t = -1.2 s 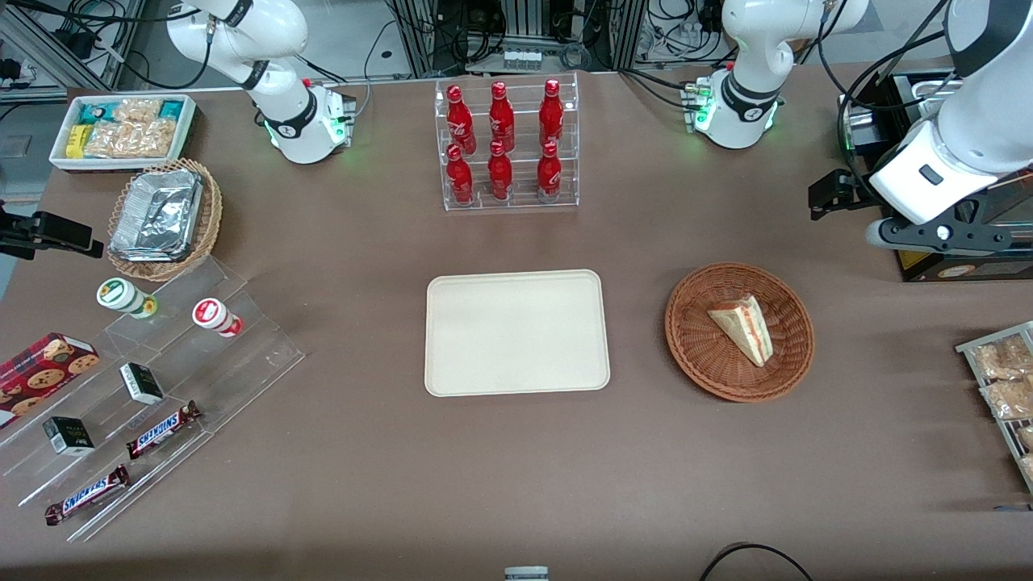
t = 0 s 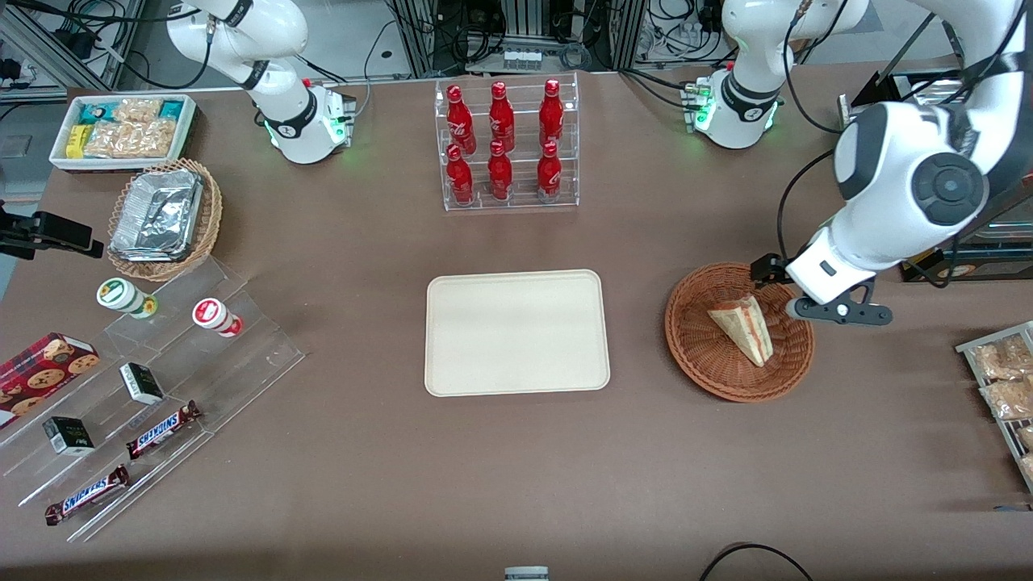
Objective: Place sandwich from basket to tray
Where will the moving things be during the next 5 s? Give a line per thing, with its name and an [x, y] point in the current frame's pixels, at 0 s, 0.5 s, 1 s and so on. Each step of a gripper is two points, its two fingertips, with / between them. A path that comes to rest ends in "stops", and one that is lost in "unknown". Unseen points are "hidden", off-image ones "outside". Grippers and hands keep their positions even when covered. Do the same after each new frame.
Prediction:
triangular sandwich: [744, 329] [744, 329] [744, 329] [744, 329] [744, 329] [746, 329] [742, 331] [689, 338] [594, 339] [534, 332] [523, 330]
gripper: [760, 284]/[813, 289] [747, 295]/[795, 291] [747, 309]/[785, 286] [738, 322]/[768, 293] [727, 330]/[756, 302] [730, 324]/[749, 308] [752, 311]/[760, 306] [690, 317]/[698, 314] [581, 318]/[590, 316] [524, 315]/[532, 313] [516, 315]/[524, 313]

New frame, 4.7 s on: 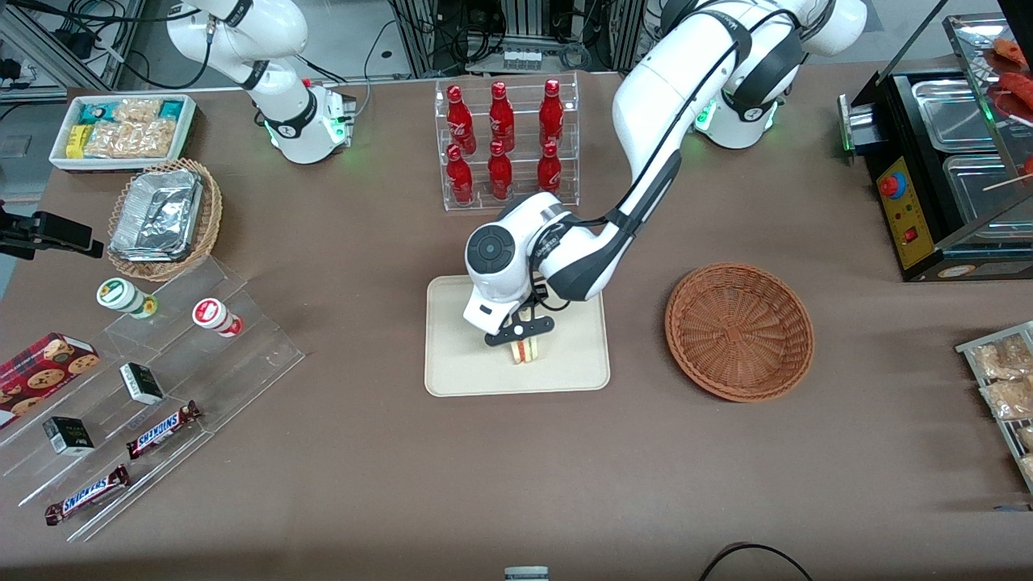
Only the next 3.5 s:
gripper: [515, 313]/[523, 310] [516, 316]/[525, 313] [495, 322]/[532, 310] [503, 310]/[550, 299] [589, 326]/[643, 318] [703, 313]/[761, 316] [777, 277]/[839, 282] [840, 237]/[906, 242]

